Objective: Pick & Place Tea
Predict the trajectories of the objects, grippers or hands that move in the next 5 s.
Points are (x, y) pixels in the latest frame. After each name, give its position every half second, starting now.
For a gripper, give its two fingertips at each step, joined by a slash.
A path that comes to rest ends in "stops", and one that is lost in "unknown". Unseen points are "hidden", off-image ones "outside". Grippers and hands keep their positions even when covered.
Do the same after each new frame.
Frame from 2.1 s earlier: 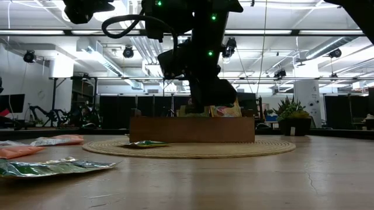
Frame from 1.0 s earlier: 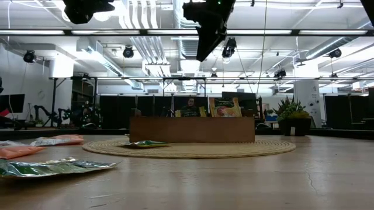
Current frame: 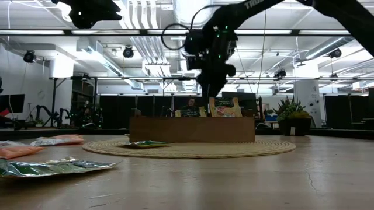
silver-backed yellow tea packet: (146, 144) (146, 144) (146, 144) (146, 144) (146, 144) (146, 144) (146, 144) (146, 144) (153, 144) stops
robot's left gripper: (122, 16)/(122, 9) (124, 17)/(124, 11) (124, 17)/(125, 11) (124, 17)/(124, 11) (125, 15)/(125, 9) (125, 15)/(125, 9) (125, 15)/(125, 9) (125, 15)/(125, 9) (125, 15)/(125, 8) (125, 15)/(125, 8) (129, 14)/(131, 6)
robot's right gripper: (208, 103)/(204, 103) (209, 125)/(204, 125) (208, 132)/(203, 131) (210, 135)/(210, 135) (205, 121)/(205, 121) (207, 119)/(206, 118) (211, 129)/(207, 129) (213, 138)/(210, 138) (213, 138)/(213, 138) (208, 124)/(208, 124) (195, 81)/(195, 81)

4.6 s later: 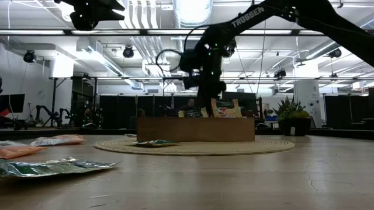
yellow-green tea packet: hidden hidden (176, 29) (171, 19) (167, 12) (166, 12) (163, 11) (162, 10) hidden hidden hidden
robot's left gripper: (125, 15)/(125, 8) (132, 15)/(133, 8) (144, 14)/(147, 6) (148, 16)/(152, 2) (153, 10)/outside (158, 10)/outside (160, 10)/outside (162, 5)/(162, 5) (160, 2)/(160, 2) outside outside
robot's right gripper: (206, 118)/(206, 118) (193, 71)/(193, 71) (182, 38)/(182, 38) (176, 27)/(176, 27) (172, 20)/(172, 19) (171, 20)/(171, 20) (168, 18)/(168, 17) (167, 18)/(167, 16) outside outside outside

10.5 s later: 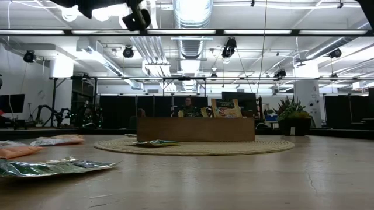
yellow-green tea packet: hidden (173, 22) (188, 56) (192, 86) (192, 101) (192, 105) (192, 111) (193, 118) (193, 121) stops
robot's left gripper: outside (177, 17)/(177, 17) (193, 52)/(193, 52) (199, 83)/(199, 83) (197, 94)/(197, 94) (196, 98)/(196, 98) (194, 101)/(194, 99) (198, 90)/(198, 86) (194, 85)/(194, 85) (191, 86)/(191, 86) (164, 69)/(164, 69)

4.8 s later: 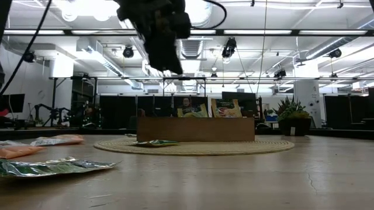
robot's left gripper: (178, 71)/(178, 71) (137, 78)/(137, 78) (136, 75)/(136, 75) (145, 69)/(147, 64) (144, 71)/(150, 58) (143, 71)/(149, 57) (143, 71)/(149, 57) (136, 88)/(143, 77) (133, 95)/(140, 88) (137, 114)/(146, 111) (131, 132)/(140, 133)
robot's right gripper: outside outside outside outside outside outside (285, 14)/(285, 14) (283, 11)/(283, 11) (283, 11)/(283, 11) stops

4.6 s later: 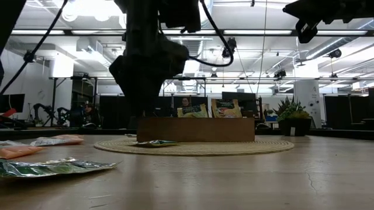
silver-backed yellow tea packet: (155, 143) (156, 142) (155, 140) (155, 123) (175, 84) (187, 70) (189, 77) (191, 85) (196, 93) (194, 104) (195, 114)
robot's left gripper: (136, 117)/(145, 115) (129, 136)/(138, 138) (130, 147)/(136, 149) (133, 141)/(133, 141) (163, 87)/(163, 87) (179, 72)/(179, 72) (182, 70)/(182, 70) (181, 83)/(181, 83) (188, 92)/(188, 92) (185, 101)/(185, 101) (184, 109)/(184, 109)
robot's right gripper: (285, 8)/(284, 9) (284, 9)/(284, 9) (284, 9)/(284, 9) (284, 9)/(284, 9) (284, 1)/(284, 1) outside outside stops

